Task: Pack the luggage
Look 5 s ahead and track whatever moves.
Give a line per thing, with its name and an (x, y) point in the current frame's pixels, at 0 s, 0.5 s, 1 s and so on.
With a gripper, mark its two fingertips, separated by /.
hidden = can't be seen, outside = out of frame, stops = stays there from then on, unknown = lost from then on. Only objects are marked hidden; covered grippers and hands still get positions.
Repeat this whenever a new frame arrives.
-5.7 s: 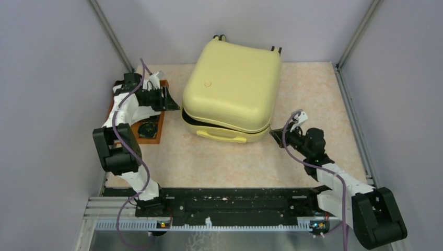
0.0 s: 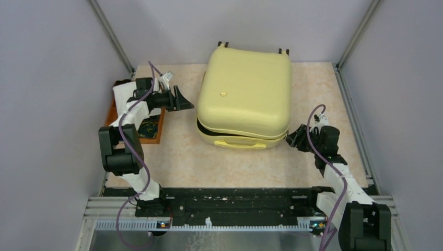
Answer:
robot's left gripper: (188, 107)/(194, 106) (186, 107)/(192, 105) (187, 101)/(193, 99) (187, 99)/(193, 97) (187, 99)/(193, 97) (186, 98)/(193, 96) (187, 101)/(193, 99) (193, 113)/(196, 111) (192, 111)/(194, 111) (189, 109)/(191, 108) (185, 114)/(187, 114)
robot's right gripper: (284, 137)/(291, 139) (272, 142)/(279, 141) (270, 141)/(279, 139) (271, 138)/(277, 136) (276, 133)/(276, 133) (277, 131)/(279, 131) (277, 131)/(277, 131) (276, 135)/(276, 135) (270, 141)/(270, 141) (258, 147)/(258, 147) (261, 137)/(261, 137)

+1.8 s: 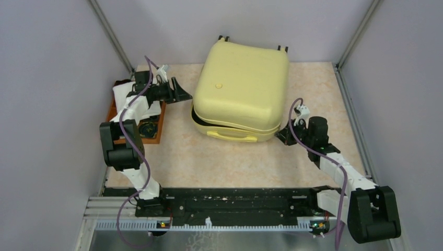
robot's left gripper: (186, 99)/(193, 97) (187, 99)/(193, 97) (187, 99)/(193, 97) (192, 114)/(196, 112) (193, 111)/(195, 111) (190, 109)/(192, 109) (186, 111)/(188, 111) (193, 122)/(194, 122) (187, 105)/(195, 107) (188, 100)/(195, 96) (180, 76)/(185, 74)
robot's right gripper: (275, 133)/(275, 133) (277, 132)/(281, 131) (277, 131)/(278, 131) (276, 134)/(276, 134) (272, 139)/(273, 139) (260, 147)/(260, 147) (257, 143)/(258, 143) (275, 131)/(278, 132) (284, 114)/(294, 117) (287, 103)/(298, 107) (295, 99)/(305, 105)

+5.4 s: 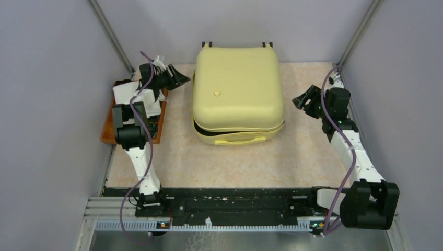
robot's left gripper: (184, 82)/(190, 78) (190, 73)/(193, 67) (194, 73)/(197, 66) (196, 71)/(198, 64) (197, 71)/(198, 63) stops
robot's right gripper: (294, 100)/(304, 105) (293, 104)/(304, 109) (293, 104)/(304, 109) (292, 104)/(302, 109) (287, 130)/(295, 134) (281, 128)/(291, 128) (281, 125)/(287, 123) (280, 125)/(280, 125) (281, 130)/(281, 129) (284, 123)/(294, 124) (282, 124)/(285, 132)

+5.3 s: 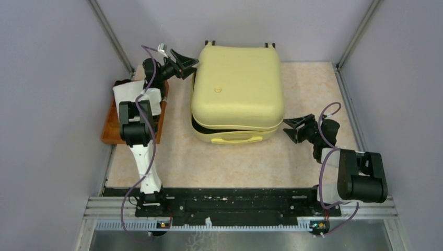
pale yellow hard-shell suitcase: (237, 94) (236, 94) (235, 94) (234, 94) (233, 93) (232, 93) (231, 93) (230, 93) stops
robot's left gripper: (197, 68)/(198, 60) (197, 68)/(198, 61) (196, 67)/(198, 60) (201, 65)/(202, 59) (187, 70)/(191, 65) (177, 92)/(185, 89) (172, 99)/(181, 95) (158, 94)/(167, 88) (156, 92)/(166, 86) (156, 94)/(168, 88) (161, 95)/(173, 90)
robot's right gripper: (283, 120)/(284, 128) (288, 117)/(286, 126) (287, 119)/(284, 130) (283, 115)/(280, 125) (285, 118)/(283, 125) (286, 126)/(286, 131) (276, 120)/(283, 123) (259, 130)/(267, 129) (255, 136)/(262, 131) (248, 136)/(253, 131) (252, 133)/(258, 129)

